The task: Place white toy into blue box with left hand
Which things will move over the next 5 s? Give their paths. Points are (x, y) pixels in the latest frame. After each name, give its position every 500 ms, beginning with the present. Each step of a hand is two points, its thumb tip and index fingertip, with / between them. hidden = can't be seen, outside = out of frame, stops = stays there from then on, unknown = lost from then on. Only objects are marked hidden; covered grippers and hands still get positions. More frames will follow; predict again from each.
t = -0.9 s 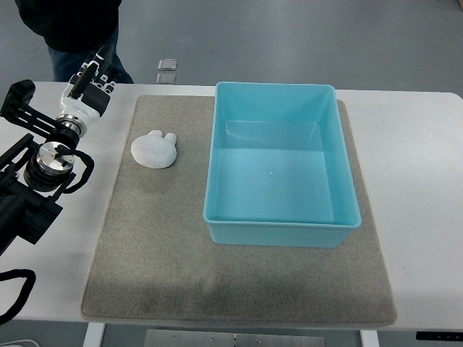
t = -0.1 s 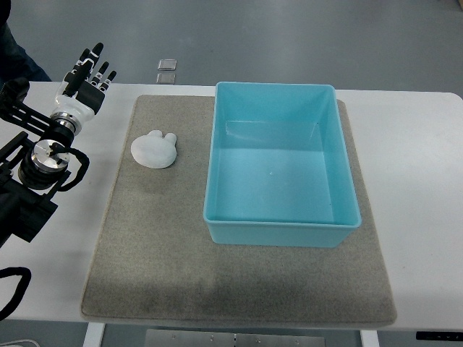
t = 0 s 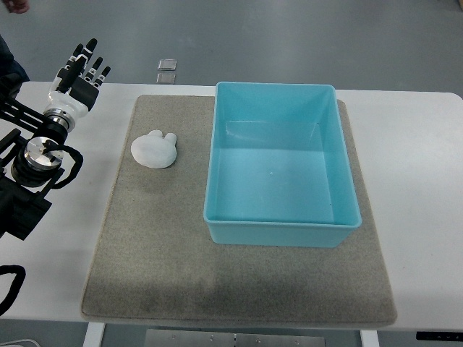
black and white robot hand: (94, 40)/(81, 45) (103, 46)/(87, 43) (112, 53)/(93, 41) (121, 71)/(106, 49) (132, 91)/(121, 59) (139, 97)/(133, 58) (145, 118)/(152, 71) (133, 152)/(156, 104) (134, 163)/(162, 118) (138, 163)/(164, 123) (143, 165)/(164, 130)

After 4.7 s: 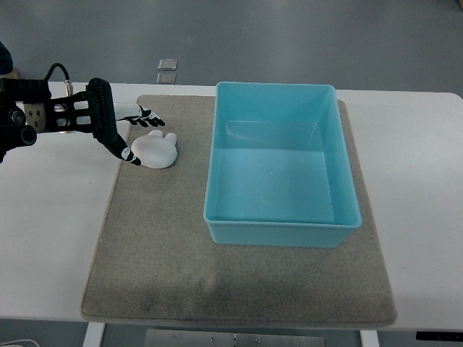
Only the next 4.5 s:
white plush bunny toy: (154, 150) (154, 152) (154, 154) (162, 135) (187, 84) (245, 110) (270, 143) (270, 160) (288, 164) (288, 164)
black and white robot hand: (140, 163)/(164, 124) (144, 166)/(164, 132) (149, 168)/(164, 140) (161, 144)/(168, 120) (189, 92)/(189, 63) (246, 118)/(247, 89) (267, 128)/(269, 90) (262, 108)/(263, 55) (216, 59)/(199, 15) (171, 38)/(150, 6)

